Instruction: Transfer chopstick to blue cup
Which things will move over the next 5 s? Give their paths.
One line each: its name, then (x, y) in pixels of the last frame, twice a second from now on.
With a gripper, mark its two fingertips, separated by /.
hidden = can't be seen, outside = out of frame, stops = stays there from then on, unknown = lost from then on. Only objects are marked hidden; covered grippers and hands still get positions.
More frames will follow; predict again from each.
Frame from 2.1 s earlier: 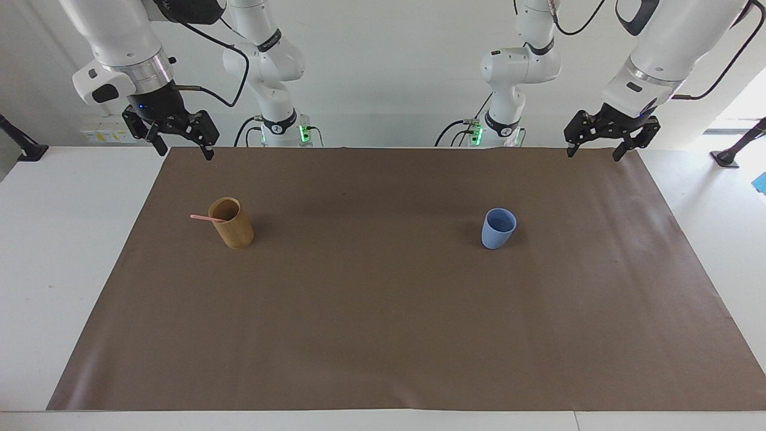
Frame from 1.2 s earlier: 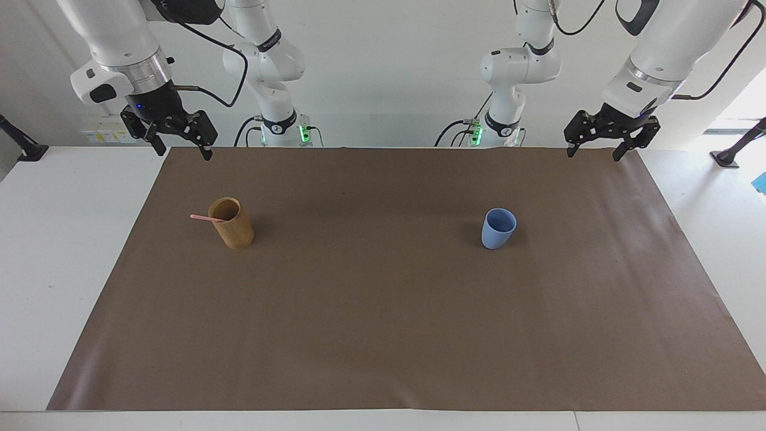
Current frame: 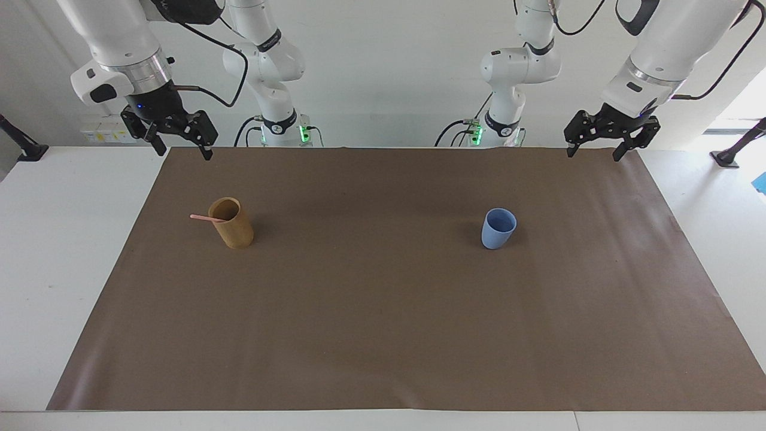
robot's left gripper: (572, 154)/(615, 157) (572, 154)/(615, 157) (572, 154)/(615, 157) (572, 154)/(615, 157) (572, 154)/(615, 157) (572, 154)/(615, 157) (572, 154)/(615, 157) (572, 156)/(614, 159) (554, 192)/(593, 195) (524, 216)/(558, 218) (505, 221)/(537, 223)
robot's right gripper: (164, 153)/(208, 157) (164, 153)/(208, 157) (164, 153)/(208, 157) (164, 153)/(207, 157) (156, 164)/(198, 169) (163, 188)/(203, 193) (173, 205)/(213, 208) (175, 213)/(212, 213) (179, 215)/(212, 215) (185, 226)/(203, 226) (194, 227)/(201, 228)

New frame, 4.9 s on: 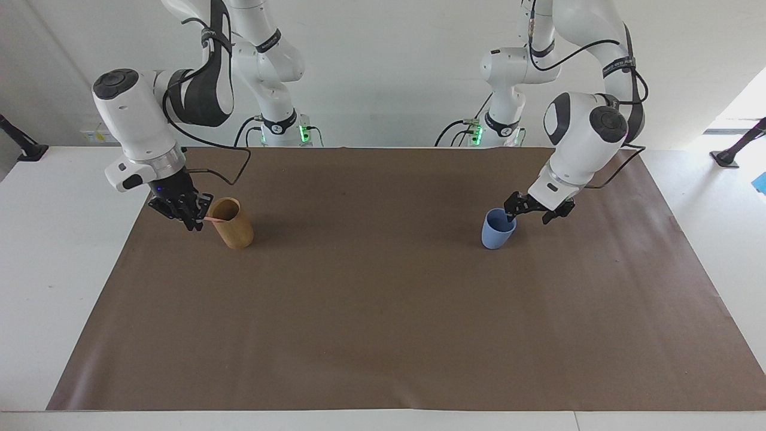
pink chopstick: (214, 220) (214, 220) (215, 220) (215, 217) (205, 198) (219, 193) (262, 191) (286, 188) (312, 184) (342, 185) (364, 196)
blue cup: (498, 229) (498, 229) (498, 227) (464, 221) (397, 210) (387, 217) stops
robot's left gripper: (511, 221)/(544, 222) (500, 225)/(528, 227) (511, 228)/(512, 228) (479, 221)/(480, 221) (410, 209)/(412, 209) (398, 218)/(400, 218) (396, 218)/(398, 218) (386, 218)/(412, 222) (453, 221)/(490, 220) (530, 210)/(569, 211) (552, 181)/(594, 183)
robot's right gripper: (192, 228)/(200, 228) (196, 225)/(204, 225) (199, 224)/(203, 224) (196, 219)/(200, 219) (175, 192)/(179, 191) (179, 185)/(183, 186) (235, 180)/(238, 182) (251, 176)/(253, 178) (280, 173)/(282, 174) (319, 173)/(321, 174) (343, 184)/(346, 185)

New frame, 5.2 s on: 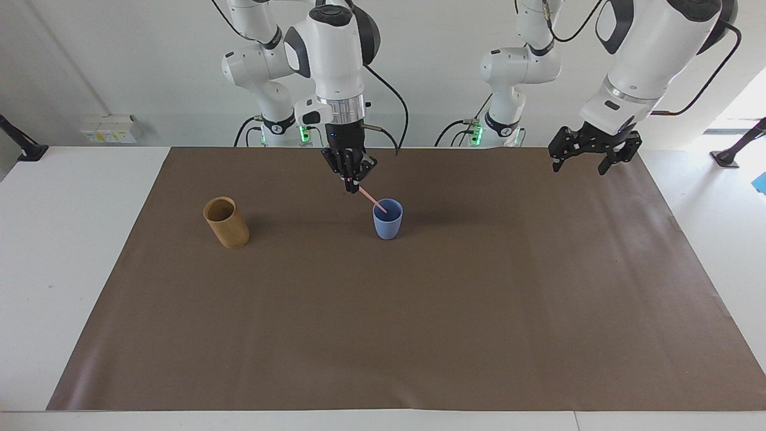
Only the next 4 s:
pink chopstick: (373, 201) (376, 214) stops
robot's left gripper: (558, 169)/(600, 171) (573, 157)/(616, 159) stops
robot's right gripper: (351, 191)/(354, 192) (355, 203)/(357, 204) (353, 203)/(364, 207) (340, 204)/(360, 212) (280, 191)/(313, 204) (199, 177)/(237, 189) (189, 162)/(232, 170) stops

